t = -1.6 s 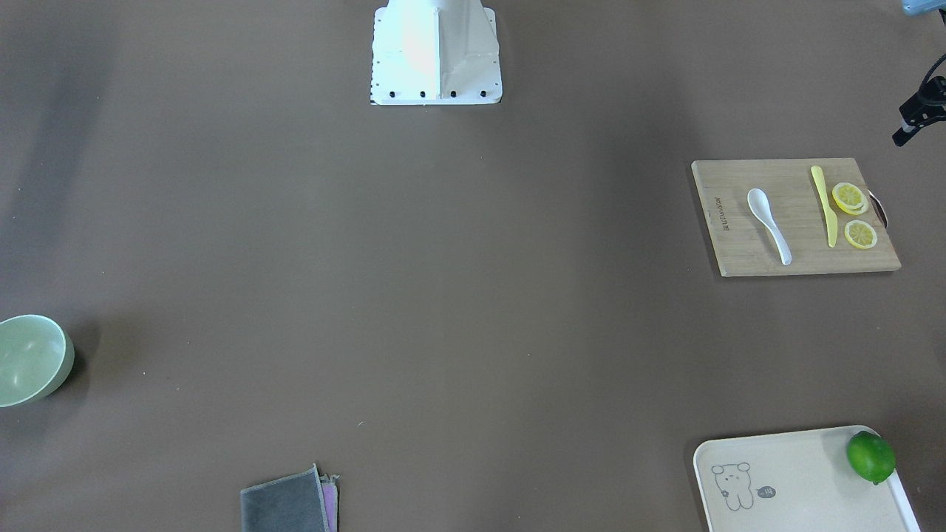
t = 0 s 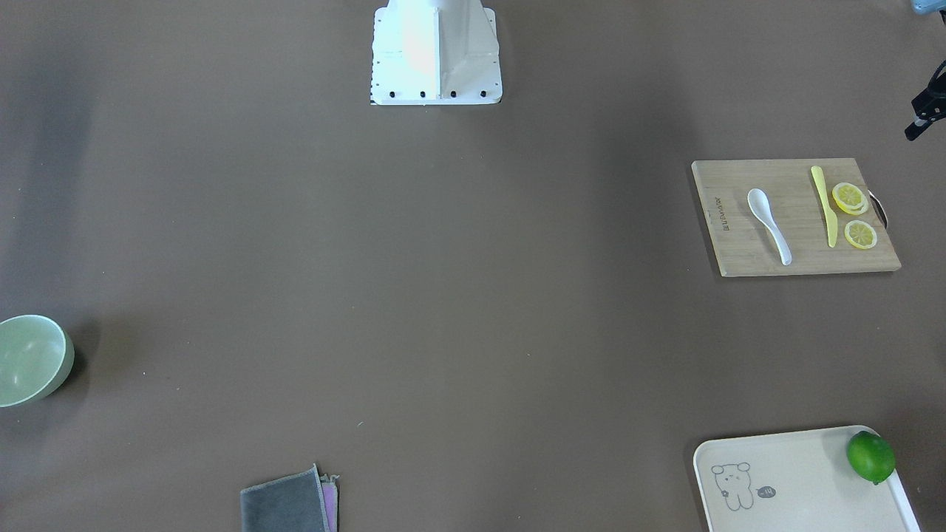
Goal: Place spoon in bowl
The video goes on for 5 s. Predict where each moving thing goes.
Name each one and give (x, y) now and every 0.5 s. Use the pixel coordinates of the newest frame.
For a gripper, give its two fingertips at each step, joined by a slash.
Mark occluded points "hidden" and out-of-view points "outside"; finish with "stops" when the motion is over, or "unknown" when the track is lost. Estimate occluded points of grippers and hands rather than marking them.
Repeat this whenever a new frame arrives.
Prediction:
pale green bowl: (27, 361) (27, 361) (27, 361) (27, 361) (40, 353) (84, 330) (134, 304) (281, 234) (353, 194) (410, 163) (416, 163)
robot's left gripper: outside/(910, 137) outside/(908, 138) outside/(909, 145) outside/(909, 149) (936, 177)/(882, 171) (911, 189)/(859, 183) (868, 202)/(819, 199) (838, 230)/(792, 227) (818, 236)/(772, 234) (799, 243)/(757, 240) (783, 247)/(757, 246)
robot's right gripper: outside outside outside (6, 330)/outside (9, 337)/outside outside (98, 300)/(96, 300) (256, 227)/(254, 227) (342, 187)/(340, 187) (379, 160)/(376, 160) (396, 151)/(389, 151)

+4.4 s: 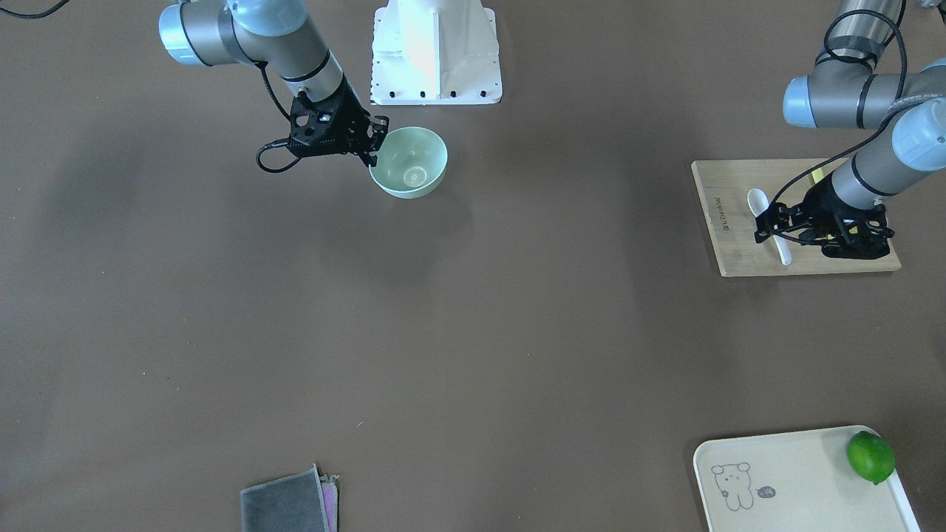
pale green bowl: (408, 163) (415, 163) (421, 163) stops
white spoon: (769, 223) (755, 222) (742, 221) (729, 220) (622, 200) (518, 182) (474, 180) (430, 179) stops
robot's left gripper: (801, 241)/(758, 238) (787, 246)/(756, 245) (769, 247)/(765, 247) (735, 244)/(731, 244) (625, 230)/(621, 230) (510, 202)/(506, 202) (438, 181)/(434, 181) (454, 183)/(424, 183) (585, 195)/(535, 188) (779, 205)/(724, 188) outside/(903, 161)
robot's right gripper: (372, 164)/(370, 164) (392, 151)/(390, 151) (409, 148)/(378, 150) (377, 152)/(328, 153) (294, 170)/(242, 173) (208, 185)/(151, 188) (149, 189)/(90, 192) (124, 187)/(64, 190) (63, 179)/outside outside outside

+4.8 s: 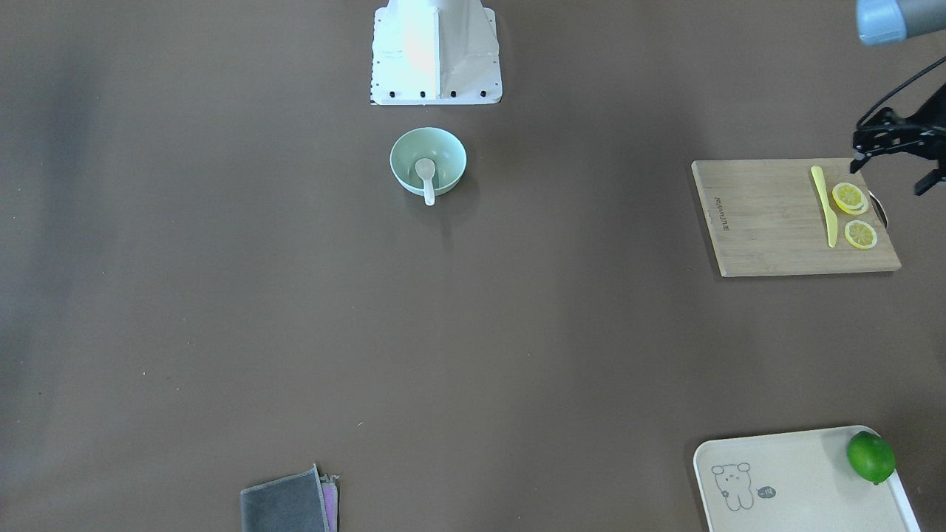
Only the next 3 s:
robot's left gripper: (911, 191)/(852, 171) outside/(932, 143) outside/(935, 142) outside/(942, 154) outside/(945, 156) outside/(942, 155) outside/(935, 154)

